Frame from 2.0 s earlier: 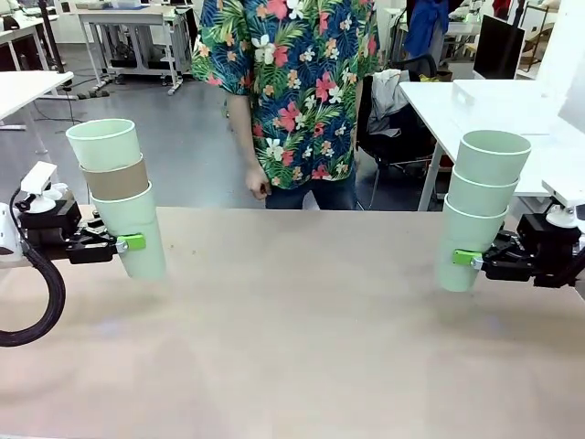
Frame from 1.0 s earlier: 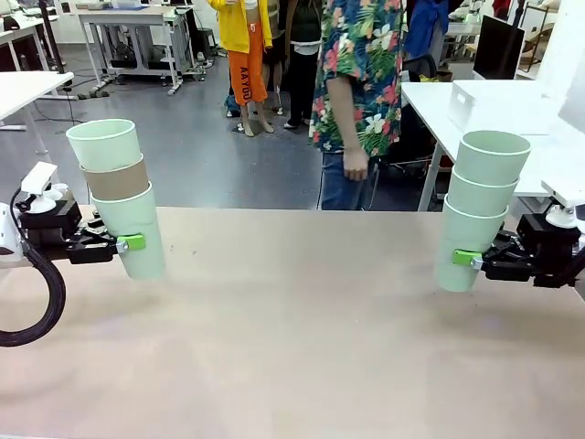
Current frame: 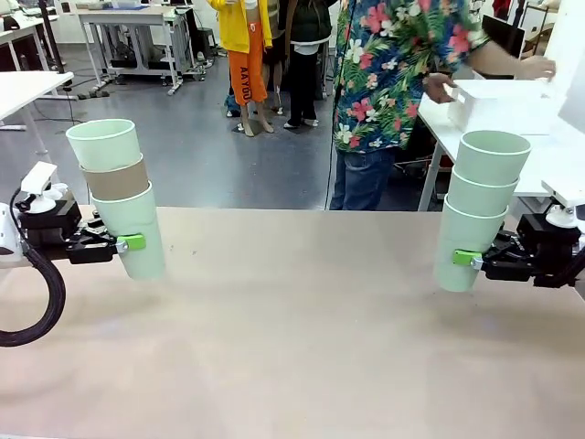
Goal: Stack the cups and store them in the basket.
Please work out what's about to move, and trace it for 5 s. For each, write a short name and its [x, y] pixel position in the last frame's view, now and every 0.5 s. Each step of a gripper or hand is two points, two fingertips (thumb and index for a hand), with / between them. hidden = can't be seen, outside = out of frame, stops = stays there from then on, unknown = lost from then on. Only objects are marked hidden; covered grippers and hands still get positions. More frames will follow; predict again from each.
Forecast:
white plastic basket: [501, 106] [493, 96] [485, 85] [474, 77] [469, 76] [466, 79] [436, 99] [394, 123] [361, 137] [327, 160] [308, 198]
hand on the left: [551, 66]/[554, 75] [536, 68]/[535, 79] [520, 71]/[517, 82] [500, 74]/[496, 84] [491, 70]/[488, 80] [476, 62]/[476, 78] [415, 78]/[417, 96] [339, 101]/[342, 118] [289, 108]/[288, 126] [242, 122]/[236, 139] [214, 159]/[207, 175]
hand on the right: [456, 86]/[454, 101] [456, 75]/[453, 85] [456, 63]/[451, 69] [456, 44]/[454, 55] [458, 43]/[457, 54] [468, 45]/[468, 56] [460, 62]/[462, 75] [441, 85]/[445, 98] [425, 102]/[430, 111] [408, 125]/[415, 135] [402, 161]/[409, 173]

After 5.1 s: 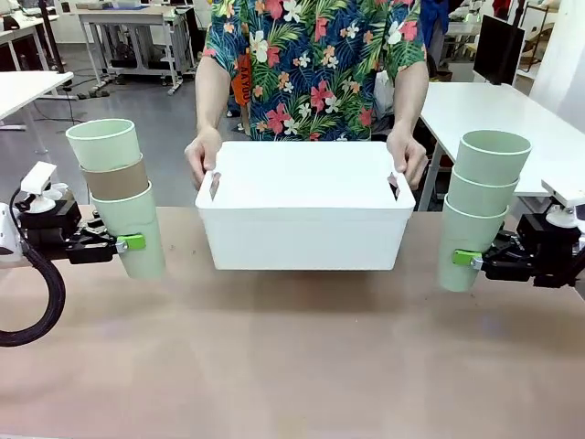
white plastic basket: [305, 206] [304, 212] [303, 218] [302, 224] [303, 229] [306, 233] [311, 232] [315, 230] [323, 231] [321, 234] [318, 235]
stack of green cups: [476, 208] [476, 208] [476, 208] [476, 208] [476, 208] [480, 201] [488, 183] [496, 166] [466, 122] [381, 128] [338, 167]
hand on the left: [209, 167]/[202, 184] [208, 173]/[201, 190] [206, 179]/[200, 196] [203, 184]/[198, 201] [206, 185]/[200, 200] [213, 179]/[206, 196] [221, 171]/[214, 189] [229, 162]/[221, 182] [237, 168]/[229, 187] [235, 171]/[228, 189] [233, 173]/[226, 191]
hand on the right: [401, 169]/[409, 181] [401, 176]/[408, 187] [401, 182]/[408, 193] [400, 188]/[408, 199] [404, 201]/[411, 210] [408, 215]/[414, 224] [412, 221]/[419, 229] [417, 227]/[423, 233] [423, 227]/[430, 235] [423, 230]/[430, 238] [421, 232]/[427, 240]
robot's right gripper: [441, 234]/[450, 256] [441, 234]/[450, 256] [441, 234]/[450, 256] [441, 234]/[450, 256] [441, 234]/[450, 256] [441, 234]/[450, 256] [441, 234]/[450, 256] [457, 199]/[465, 219] [438, 163]/[440, 181] [378, 172]/[374, 193] [350, 197]/[343, 220]

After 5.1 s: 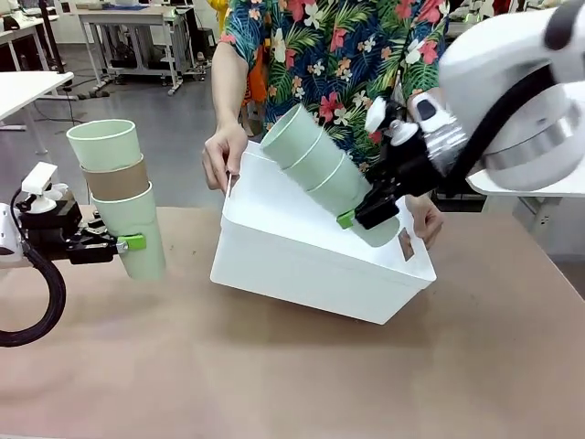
white plastic basket: [317, 235] [319, 233] [319, 232] [319, 233] [320, 235] [321, 236] [323, 228] [325, 219] [327, 212] [324, 211] [324, 202]
stack of green cups: [329, 175] [316, 206] [311, 219] [313, 226] [321, 240] [328, 255] [330, 254] [332, 246] [334, 236] [332, 235] [326, 228]
hand on the left: [233, 173]/[226, 191] [235, 171]/[227, 189] [235, 171]/[228, 189] [235, 173]/[228, 190] [235, 179]/[228, 195] [235, 183]/[228, 199] [232, 177]/[226, 193] [228, 172]/[221, 188] [224, 169]/[218, 184] [220, 169]/[215, 184] [216, 185]/[210, 198]
hand on the right: [420, 232]/[426, 241] [421, 231]/[427, 240] [421, 231]/[427, 240] [422, 232]/[427, 241] [421, 234]/[426, 243] [420, 234]/[425, 241] [424, 221]/[430, 228] [427, 204]/[434, 212] [431, 186]/[438, 194] [430, 181]/[437, 190] [426, 149]/[433, 162]
robot's right gripper: [345, 203]/[337, 226] [335, 227]/[326, 251] [332, 237]/[325, 263] [336, 243]/[329, 270] [338, 244]/[329, 275] [348, 207]/[338, 236] [416, 165]/[410, 189] [535, 140]/[542, 165] [541, 146]/[550, 172] stops

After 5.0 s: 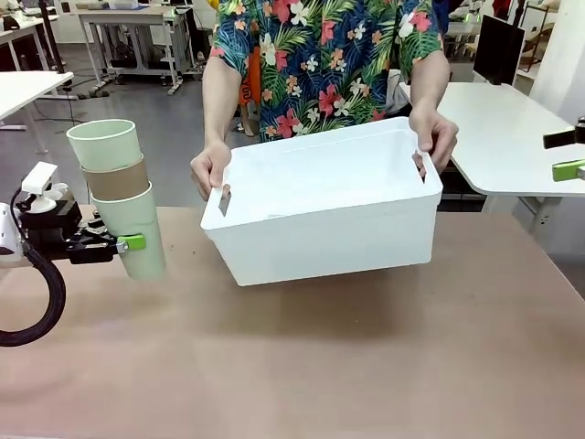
white plastic basket: [324, 202] [319, 206] [318, 207] [318, 208] [319, 209] [320, 212] [318, 214] [314, 215] [311, 213] stops
stack of green and brown cups: [122, 196] [122, 196] [118, 181] [142, 149] [185, 105] [247, 114] [293, 146] [316, 170] [322, 187] [315, 198] [303, 204]
stack of green cups: [326, 228] [286, 245] [283, 246] [283, 247] [284, 248] [285, 251] [283, 254] [281, 255] hidden hidden hidden
hand on the left: [216, 185]/[210, 198] [211, 203]/[207, 214] [210, 204]/[205, 215] [209, 205]/[205, 216] [209, 206]/[205, 217] [209, 208]/[204, 219] [208, 210]/[202, 221] [205, 211]/[199, 221] [201, 208]/[197, 220] stops
hand on the right: [426, 149]/[433, 162] [412, 145]/[421, 159] [411, 148]/[420, 161] [411, 149]/[420, 162] [411, 149]/[420, 163] [414, 151]/[422, 165] [414, 154]/[422, 168] [411, 156]/[419, 170] [405, 152]/[414, 167] stops
robot's left gripper: [147, 241]/[154, 218] [147, 241]/[154, 218] [146, 239]/[152, 218] [138, 186]/[141, 167] [183, 147]/[178, 123] [249, 171]/[243, 144] [289, 194]/[282, 167] [303, 212]/[295, 187] [308, 226]/[299, 202] [307, 234]/[298, 208] [306, 225]/[297, 198]

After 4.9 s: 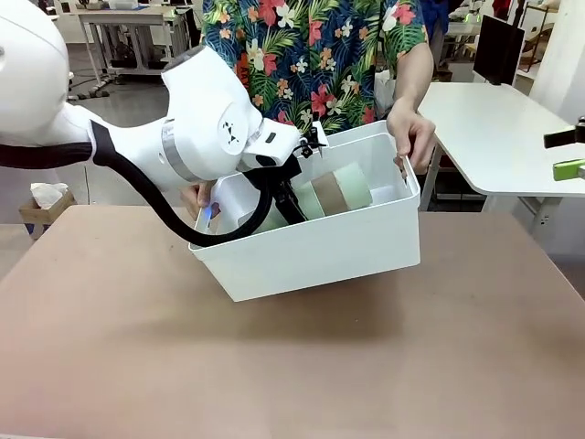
white plastic basket: [310, 210] [312, 209] [311, 209] [306, 209] [317, 201] [321, 187] [324, 174] [324, 148] [346, 142] [409, 114] [456, 98]
stack of green and brown cups: [304, 201] [295, 213] [294, 212] [284, 212] [294, 201] [300, 190] [306, 178] [309, 152] [327, 148] hidden hidden
hand on the left: [203, 205]/[198, 218] [206, 201]/[199, 213] [205, 198]/[198, 209] [199, 176]/[193, 188] [209, 153]/[203, 167] [217, 140]/[210, 154] [224, 127]/[218, 140] [239, 111]/[233, 123] [277, 116]/[278, 131] [373, 96]/[377, 109] [448, 86]/[452, 99]
hand on the right: [403, 153]/[412, 166] [405, 151]/[414, 165] [408, 152]/[417, 166] [413, 168]/[421, 179] [430, 167]/[438, 177] [429, 153]/[437, 162] [429, 138]/[437, 148] [409, 114]/[416, 123] [406, 108]/[413, 112] [445, 78]/[450, 86] [472, 62]/[475, 72]
robot's left gripper: [307, 229]/[298, 201] [301, 184]/[292, 160] [199, 109]/[203, 91] [39, 104]/[61, 85] [36, 111]/[59, 92] stops

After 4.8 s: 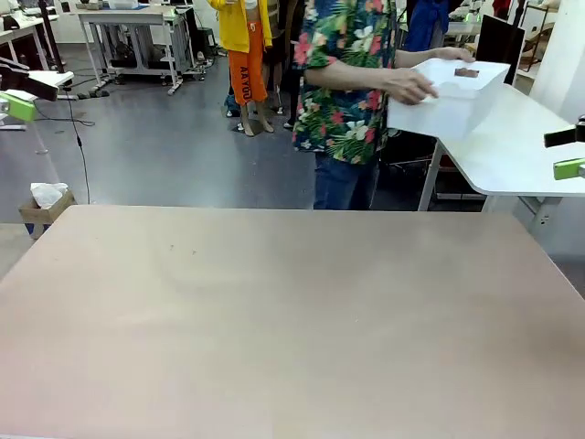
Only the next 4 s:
white plastic basket: [446, 97] [471, 100] [496, 103] [507, 106] [510, 110] stops
hand on the left: [431, 83]/[437, 96] [473, 91]/[474, 103] [515, 99]/[511, 109] [528, 108]/[522, 117] [522, 117]/[516, 127] [442, 148]/[436, 156] [393, 166]/[386, 172] [383, 168]/[376, 172] [389, 170]/[382, 174]
hand on the right: [469, 59]/[473, 70] [477, 65]/[478, 74] [484, 70]/[483, 77] [480, 74]/[478, 81] [469, 77]/[467, 85] outside outside outside outside

